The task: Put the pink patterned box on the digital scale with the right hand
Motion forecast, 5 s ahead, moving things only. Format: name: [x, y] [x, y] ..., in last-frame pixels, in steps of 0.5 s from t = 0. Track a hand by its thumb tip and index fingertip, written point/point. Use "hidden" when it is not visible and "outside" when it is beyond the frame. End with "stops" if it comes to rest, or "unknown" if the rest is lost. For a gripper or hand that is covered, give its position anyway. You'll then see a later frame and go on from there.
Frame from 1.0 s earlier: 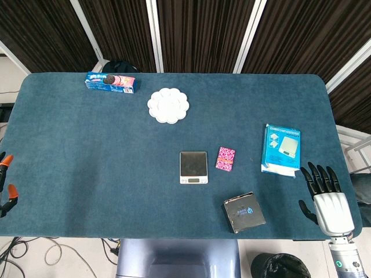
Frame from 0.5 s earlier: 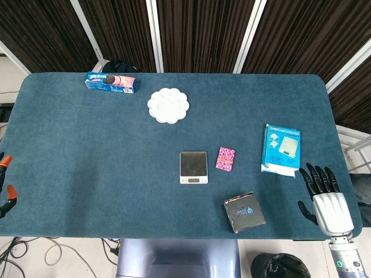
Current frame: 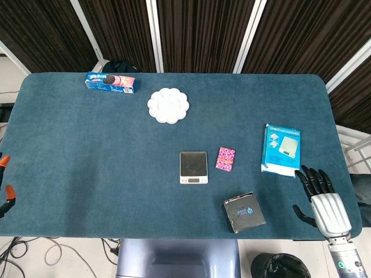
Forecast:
pink patterned box: [225, 159] [225, 159] [225, 159] [225, 159] [225, 159] [225, 159] [225, 159] [222, 158] [210, 157] [196, 161] [195, 163]
left robot hand: [8, 186]/[9, 156] [8, 186]/[9, 156] [6, 186]/[7, 156] [5, 185]/[5, 156] [4, 185]/[4, 156] [4, 186]/[4, 156] [3, 186]/[3, 156] [3, 186]/[3, 156] [3, 186]/[3, 156] stops
right robot hand: [294, 206]/[296, 171] [271, 185]/[265, 148] [237, 182]/[230, 147] [217, 176]/[212, 142] [219, 173]/[215, 140] [223, 172]/[220, 140] [225, 172]/[223, 140] [223, 171]/[221, 139] [211, 171]/[208, 137] [197, 175]/[192, 141] [196, 178]/[188, 145]

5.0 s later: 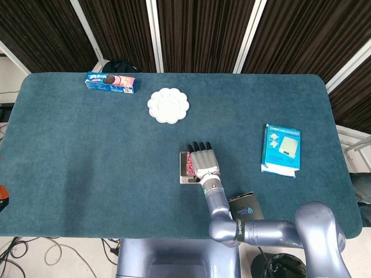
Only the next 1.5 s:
right robot hand: [196, 178]/[188, 145] [201, 180]/[192, 143] [227, 178]/[220, 136] [287, 207]/[289, 169]

